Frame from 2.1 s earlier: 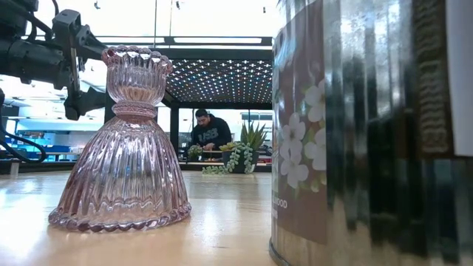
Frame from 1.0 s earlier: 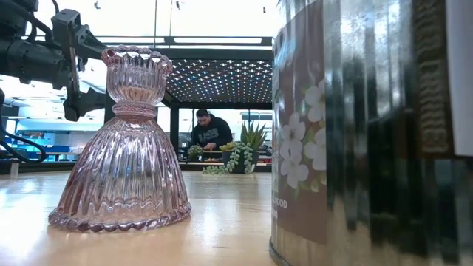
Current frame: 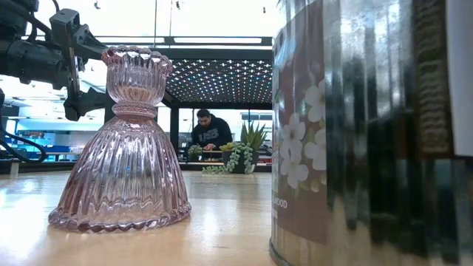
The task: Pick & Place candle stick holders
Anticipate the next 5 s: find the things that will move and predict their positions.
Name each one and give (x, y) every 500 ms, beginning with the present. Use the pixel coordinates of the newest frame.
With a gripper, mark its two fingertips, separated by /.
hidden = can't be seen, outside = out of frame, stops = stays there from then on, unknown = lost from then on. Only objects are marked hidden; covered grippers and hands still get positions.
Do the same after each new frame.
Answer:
silver ribbed candle jar with floral label: (381, 122) (369, 122) (357, 122) (355, 122) (347, 124) (345, 124) (330, 126) (330, 126) hidden hidden hidden
robot's right gripper: outside/(375, 145) (444, 60)/(343, 134) (467, 25)/(339, 125) outside/(337, 107) outside/(314, 121) outside/(296, 111) outside/(280, 92) outside/(276, 90) outside/(262, 84) (301, 40)/(297, 45) (306, 84)/(294, 100)

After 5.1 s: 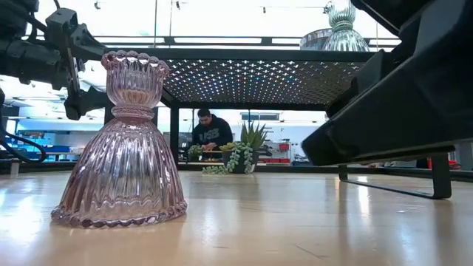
robot's left gripper: (127, 99)/(127, 62) (126, 57)/(101, 6) (115, 3)/outside outside outside outside outside outside outside outside outside
robot's right gripper: (310, 84)/(298, 99) (320, 83)/(307, 97) (320, 83)/(307, 98) (328, 80)/(315, 97) (328, 80)/(315, 97) (328, 81)/(315, 97) (338, 78)/(323, 96) (357, 74)/(338, 94) (369, 71)/(347, 92) (374, 69)/(352, 91) (374, 70)/(351, 91)

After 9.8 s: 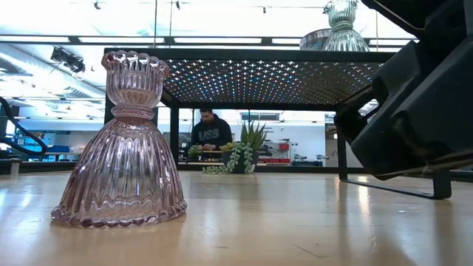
silver ribbed candle jar: hidden hidden hidden (2, 33) (64, 9) (179, 15) (240, 37) (254, 50) (260, 54) (262, 55) (263, 57)
robot's left gripper: outside outside outside outside outside (170, 15)/outside (224, 50)/(248, 25) (242, 56)/(267, 29) (244, 61)/(270, 34) (248, 60)/(275, 33) (250, 59)/(273, 32)
robot's right gripper: (371, 61)/(349, 84) (372, 62)/(350, 85) (373, 62)/(350, 85) (372, 62)/(350, 85) (371, 58)/(348, 81) (366, 60)/(345, 83) (361, 64)/(341, 86) stops

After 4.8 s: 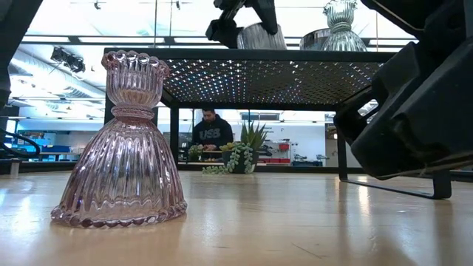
robot's left gripper: (250, 60)/(274, 32) (250, 59)/(273, 31) (248, 54)/(270, 23) outside outside outside outside outside outside outside outside
robot's right gripper: (362, 67)/(342, 89) (363, 67)/(342, 89) (364, 71)/(343, 93) (374, 75)/(351, 96) stops

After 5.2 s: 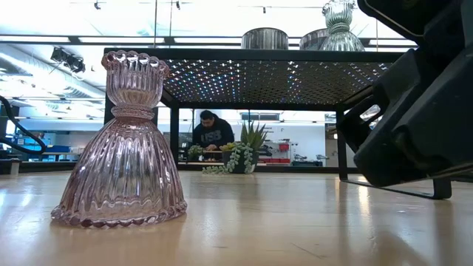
robot's left gripper: outside outside outside (25, 50)/outside (50, 22)/outside outside outside outside outside outside outside

